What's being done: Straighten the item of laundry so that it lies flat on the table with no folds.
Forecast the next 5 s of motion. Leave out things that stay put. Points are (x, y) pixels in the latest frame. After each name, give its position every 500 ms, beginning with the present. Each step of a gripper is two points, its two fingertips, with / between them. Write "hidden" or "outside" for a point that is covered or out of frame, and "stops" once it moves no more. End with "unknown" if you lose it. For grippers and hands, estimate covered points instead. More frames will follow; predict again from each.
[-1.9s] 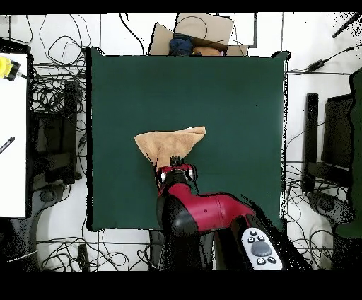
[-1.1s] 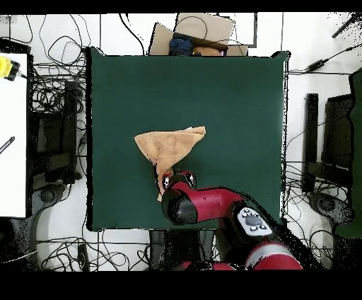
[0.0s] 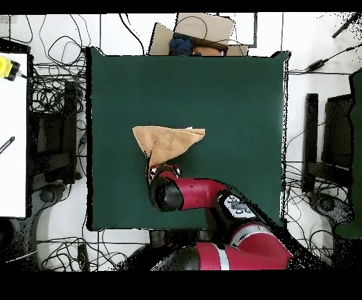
tan towel: (164, 152) (158, 145) (157, 145) (156, 145) (154, 144) (153, 144) (153, 144) (153, 145) (156, 145) (159, 145) (161, 145)
gripper: (162, 162)/(162, 162) (152, 149)/(152, 149) (149, 151)/(149, 151) (147, 154)/(155, 154) (139, 151)/(150, 152) (148, 150)/(159, 152) (150, 145)/(162, 147) (130, 136)/(141, 140) (129, 142)/(137, 149) (147, 142)/(154, 150) (152, 146)/(152, 146)

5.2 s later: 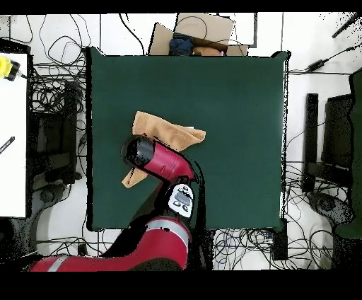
tan towel: (161, 145) (161, 146) (161, 154) (190, 154) (198, 162) (209, 172) (227, 188) (243, 193) (244, 178) (241, 176) (235, 173)
gripper: (152, 147)/(152, 147) (153, 150)/(153, 150) (164, 155)/(164, 155) (193, 154)/(193, 154) (203, 161)/(203, 161) (217, 183)/(217, 183) (244, 198)/(244, 198) (246, 198)/(246, 198) (242, 177)/(242, 177) (228, 177)/(228, 177) (218, 172)/(218, 172)

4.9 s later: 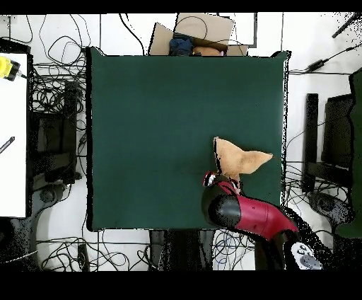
tan towel: (235, 173) (231, 170) (228, 169) (228, 168) (227, 167) (223, 164) (221, 162) (221, 162) (218, 162) (217, 162) (214, 161)
gripper: (219, 173)/(219, 173) (215, 169)/(215, 169) (211, 168)/(211, 168) (211, 168)/(211, 168) (212, 167)/(212, 167) (211, 164)/(211, 164) (213, 163)/(213, 163) (211, 165)/(211, 165) (210, 166)/(210, 166) (209, 165)/(209, 165) (205, 164)/(205, 164)

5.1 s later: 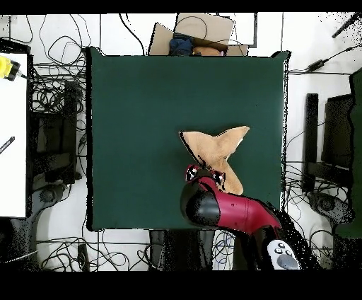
tan towel: (214, 161) (201, 157) (174, 156) (164, 156) stops
gripper: (205, 164)/(205, 164) (196, 161)/(196, 161) (154, 156)/(154, 156) (144, 156)/(144, 156) (147, 157)/(150, 158) (146, 155)/(156, 159) (151, 153)/(161, 157) (154, 167)/(164, 173) (152, 169)/(163, 175) (172, 144)/(182, 150) (179, 147)/(188, 151)

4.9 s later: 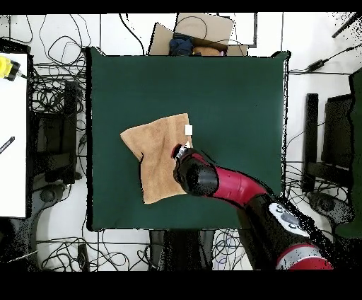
tan towel: (164, 156) (164, 156) (163, 156) (163, 156) (163, 156) (165, 153) (167, 151) (169, 149) (169, 148) (173, 147) (182, 136)
gripper: (179, 146)/(189, 151) (164, 155)/(173, 158) (159, 153)/(169, 154) (160, 153)/(170, 155) (165, 153)/(175, 154) (170, 147)/(180, 148) (171, 146)/(181, 147) (182, 142)/(182, 142) (182, 141)/(182, 141) (187, 137)/(187, 137) (200, 123)/(200, 123)

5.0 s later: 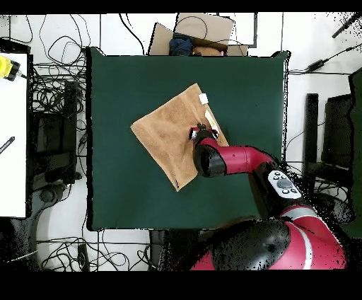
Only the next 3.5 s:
tan towel: (182, 136) (185, 131) (188, 127) (190, 122) (192, 120) stops
gripper: (199, 125)/(199, 125) (203, 118)/(203, 118) (204, 112)/(204, 112) (206, 105)/(206, 105) (200, 100)/(210, 100) (200, 99)/(210, 99) (204, 98)/(215, 97) (216, 106)/(228, 106)

